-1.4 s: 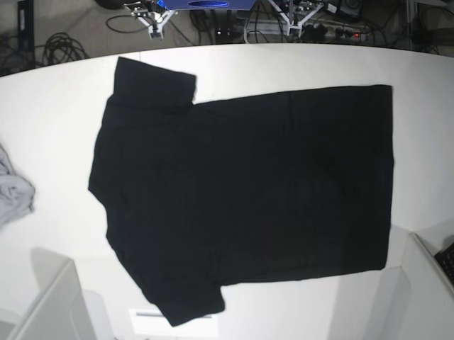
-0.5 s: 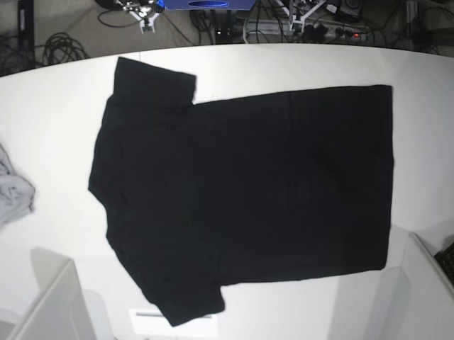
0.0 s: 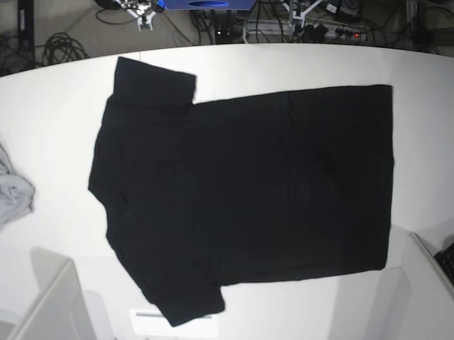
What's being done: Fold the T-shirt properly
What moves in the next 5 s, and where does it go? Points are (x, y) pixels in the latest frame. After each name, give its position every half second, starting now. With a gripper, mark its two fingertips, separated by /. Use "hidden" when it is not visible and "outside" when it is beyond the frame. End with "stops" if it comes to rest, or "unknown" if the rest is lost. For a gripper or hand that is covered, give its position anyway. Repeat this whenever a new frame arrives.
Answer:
robot's left gripper: (291, 0)/(291, 0) outside outside (351, 12)/(351, 12) (366, 45)/(365, 45) (398, 54)/(398, 54) (402, 55)/(394, 55) (402, 57)/(394, 57) (412, 66)/(404, 67) (412, 77)/(404, 78) (397, 82)/(390, 84)
robot's right gripper: (151, 2)/(151, 2) outside outside (97, 14)/(97, 14) (83, 60)/(83, 60) (106, 90)/(94, 84) (103, 100)/(88, 91) (119, 90)/(105, 82) (125, 87)/(115, 82) (121, 84)/(120, 83) (121, 86)/(120, 86)

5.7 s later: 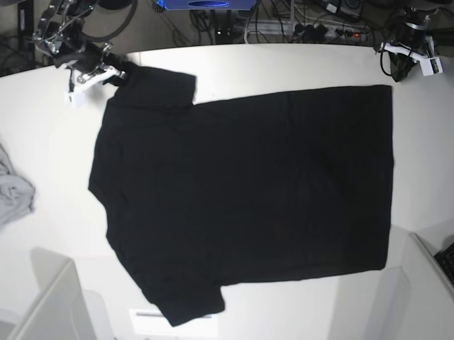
black T-shirt: (233, 187) (233, 187) (233, 187) (233, 187) (241, 176) (246, 169) (251, 173) (257, 180) (259, 191) (261, 198) (262, 200)
robot's left gripper: (396, 82)/(396, 82) (397, 85)/(378, 90) (393, 96)/(377, 100) (383, 98)/(382, 98) (391, 83)/(390, 83) (393, 75)/(392, 75) (405, 89)/(404, 90) (413, 102)/(412, 102) (418, 120)/(418, 121) (409, 133)/(408, 134) (401, 146)/(401, 147)
robot's right gripper: (121, 87)/(121, 86) (121, 87)/(121, 86) (118, 87)/(118, 86) (114, 88)/(114, 87) (118, 71)/(118, 71) (126, 94)/(126, 93) (129, 130)/(129, 130) (149, 160)/(148, 160) (150, 193)/(149, 193) (172, 221)/(171, 221) (174, 232)/(174, 232)

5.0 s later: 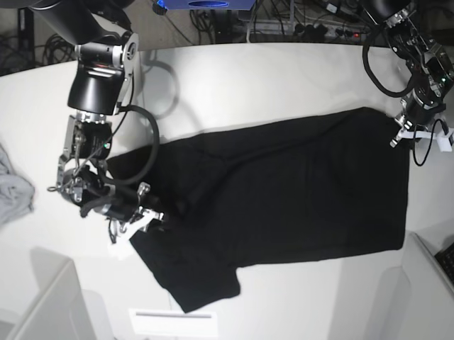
black T-shirt: (262, 200) (260, 203) (260, 203) (260, 203) (260, 203) (260, 203) (260, 203) (260, 203) (260, 202) (260, 199) (256, 174)
robot's left gripper: (401, 146)/(401, 147) (401, 150)/(401, 151) (403, 153)/(402, 154) (417, 146)/(403, 164) (450, 105)/(434, 120) (419, 115)/(406, 131) (412, 124)/(398, 140) (409, 128)/(397, 144) (400, 132)/(399, 133) (406, 127)/(405, 128) (406, 104)/(405, 105)
robot's right gripper: (174, 232)/(174, 232) (163, 238)/(163, 238) (163, 237)/(163, 236) (170, 229)/(154, 224) (97, 178)/(86, 167) (108, 148)/(97, 135) (107, 148)/(96, 135) (114, 165)/(105, 151) (109, 178)/(102, 163) (109, 170)/(108, 169) (102, 135)/(101, 134)

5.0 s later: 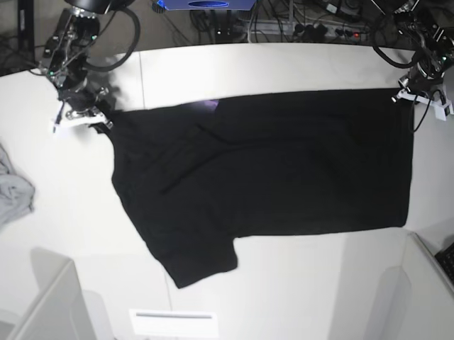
black T-shirt: (256, 174) (253, 150) (253, 140) stops
robot's left gripper: (406, 104)/(405, 105) (405, 81)/(404, 82) (405, 71)/(404, 71) (404, 71)/(403, 72) (442, 56)/(421, 72) (441, 95)/(427, 102) (433, 94)/(433, 94) (445, 89)/(443, 90) (449, 87)/(437, 94) (448, 109)/(429, 121) (430, 165)/(409, 174)
robot's right gripper: (102, 135)/(101, 134) (98, 105)/(97, 104) (96, 93)/(95, 91) (100, 85)/(98, 84) (81, 97)/(70, 86) (128, 187)/(112, 181) (143, 234)/(119, 228) (150, 228)/(125, 223) (158, 227)/(139, 224) (150, 223)/(150, 223) (149, 223)/(149, 223)

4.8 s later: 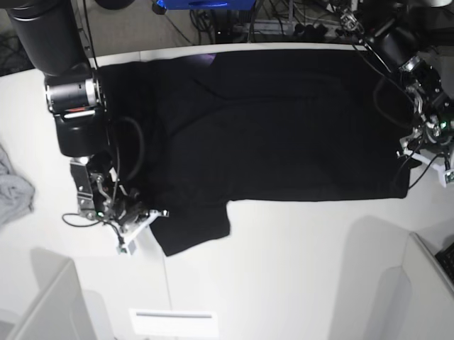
black T-shirt: (252, 137) (252, 137) (252, 137) (252, 137) (252, 137) (252, 137) (252, 137) (253, 137) (248, 131) (241, 118) (244, 113)
robot's left gripper: (435, 155)/(413, 164) (432, 176)/(412, 186) (416, 193)/(396, 202) (420, 190)/(399, 198) (413, 195)/(393, 205) (411, 202)/(393, 213) (406, 202)/(405, 202) (409, 189)/(408, 190) (410, 169)/(409, 170) (425, 150)/(424, 150) (421, 143)/(420, 144)
robot's right gripper: (150, 223)/(150, 223) (149, 224)/(149, 223) (150, 223)/(149, 223) (149, 223)/(149, 223) (150, 224)/(150, 224) (150, 223)/(150, 223) (150, 224)/(150, 223) (150, 234)/(150, 234) (136, 226)/(136, 226) (135, 203)/(134, 203) (131, 190)/(131, 190)

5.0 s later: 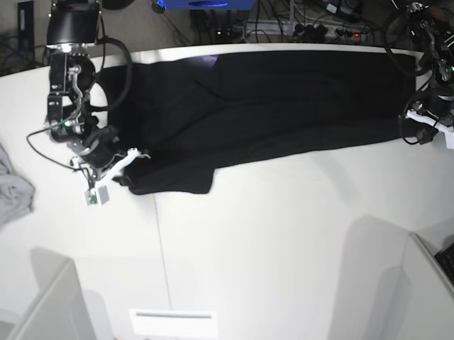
black T-shirt: (244, 113) (248, 104) (250, 100) (248, 96) (248, 94) (248, 94) (248, 94) (248, 94) (245, 108) (237, 132) (233, 137)
robot's left gripper: (421, 143)/(420, 144) (419, 132)/(418, 132) (418, 123)/(417, 123) (416, 108)/(415, 108) (414, 93)/(412, 93) (413, 86)/(412, 87) (426, 88)/(399, 89) (416, 95)/(416, 95) (405, 100)/(405, 100) (384, 126)/(383, 126) (420, 138)/(420, 138)
robot's right gripper: (131, 190)/(131, 190) (117, 166)/(116, 166) (116, 131)/(116, 131) (108, 121)/(107, 121) (107, 113)/(107, 113) (109, 111)/(103, 109) (105, 114)/(90, 111) (130, 115)/(130, 115) (132, 121)/(132, 121) (114, 162)/(114, 162) (119, 181)/(119, 181)

